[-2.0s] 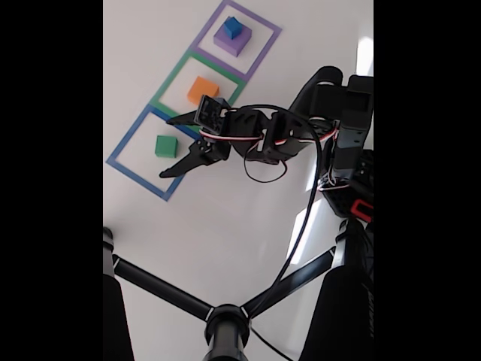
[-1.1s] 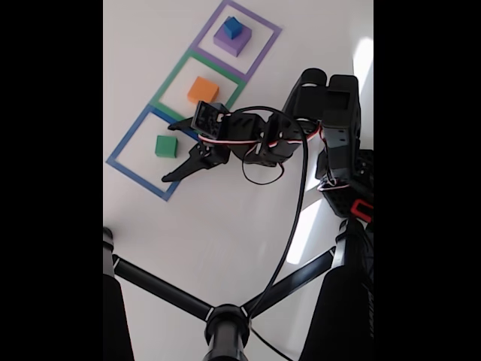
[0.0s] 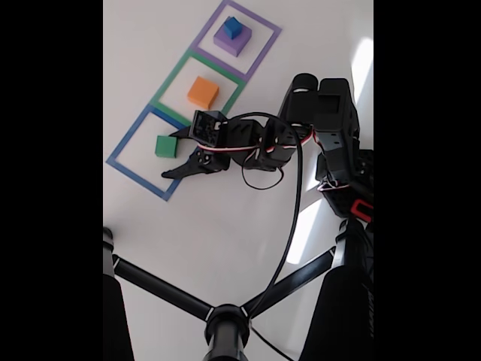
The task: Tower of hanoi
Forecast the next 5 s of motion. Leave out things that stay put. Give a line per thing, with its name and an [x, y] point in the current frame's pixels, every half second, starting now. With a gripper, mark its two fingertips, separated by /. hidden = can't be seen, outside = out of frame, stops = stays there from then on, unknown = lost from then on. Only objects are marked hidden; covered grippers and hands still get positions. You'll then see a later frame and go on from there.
green block: [166, 147] [165, 148] [165, 148] [156, 143] [166, 122] [211, 86] [233, 64] [222, 64] [214, 74] [203, 82] [201, 85]
black robot gripper: [168, 136]/[162, 174] [166, 137]/[161, 164] [166, 137]/[161, 160] [157, 131]/[151, 156] [170, 109]/[162, 136] [219, 73]/[205, 103] [244, 51]/[226, 82] [232, 53]/[215, 80] [222, 64]/[205, 87] [209, 72]/[194, 93] [207, 75]/[193, 96]

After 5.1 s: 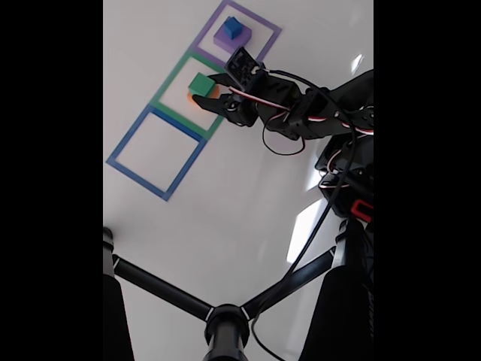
black robot gripper: [207, 76]/[193, 97] [208, 76]/[193, 97] [209, 76]/[194, 96] [210, 77]/[194, 98] [207, 75]/[190, 100] [209, 66]/[196, 85] [236, 41]/[228, 52] [284, 18]/[277, 23] [274, 18]/[266, 23] [259, 14]/[225, 37] [255, 17]/[217, 44]

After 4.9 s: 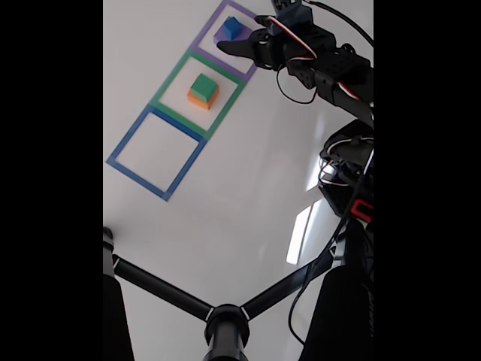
small blue block: [232, 28] [232, 28] [232, 28] [232, 28] [232, 28] [232, 28] [234, 26] [240, 25] [247, 24] [245, 34] [223, 50]
black robot gripper: [255, 18]/[217, 45] [254, 14]/[216, 38] [252, 21]/[216, 45] [246, 20]/[215, 41] [241, 19]/[215, 37] [237, 18]/[216, 32] [238, 18]/[223, 29] [244, 17]/[230, 29] [250, 16]/[237, 30] [249, 26]/[235, 43] [227, 41]/[213, 58]

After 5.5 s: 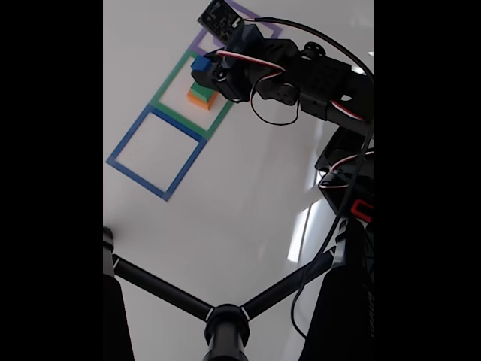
small blue block: [201, 65] [198, 72] [199, 76] [201, 79] [203, 81] stops
black robot gripper: [206, 56]/[192, 73] [201, 62]/[188, 78] [201, 66]/[188, 82] [203, 68]/[191, 84] [205, 70]/[192, 86] [205, 71]/[189, 92] [207, 65]/[190, 89] [212, 50]/[202, 64] [261, 31]/[253, 41] [284, 24]/[276, 29] [274, 16]/[242, 36]

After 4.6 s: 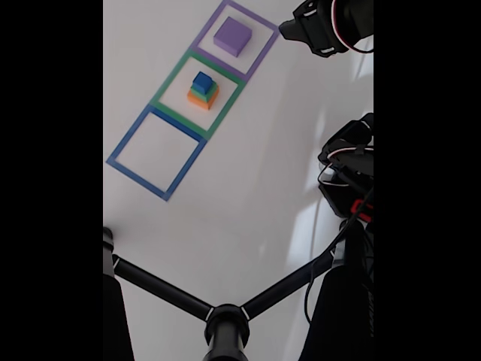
black robot gripper: [286, 23]/[279, 28] [271, 14]/[233, 38] [266, 18]/[219, 55] [262, 19]/[216, 56] [261, 16]/[216, 51] [256, 18]/[212, 53] [251, 21]/[209, 56] [246, 25]/[206, 58] [245, 26]/[209, 54] [243, 27]/[211, 49] [239, 22]/[209, 43]

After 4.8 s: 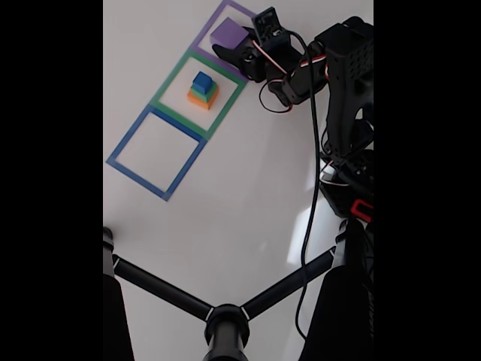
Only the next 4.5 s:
large purple block: [229, 37] [221, 27] hidden [201, 41] [183, 84] [164, 126] [153, 150] [153, 149] stops
black robot gripper: [243, 27]/[213, 47] [233, 14]/[202, 34] [219, 1]/[187, 7] [220, 15]/[188, 68] [194, 60]/[172, 108] [169, 105]/[156, 149] [153, 131]/[146, 172] [154, 130]/[146, 169] stops

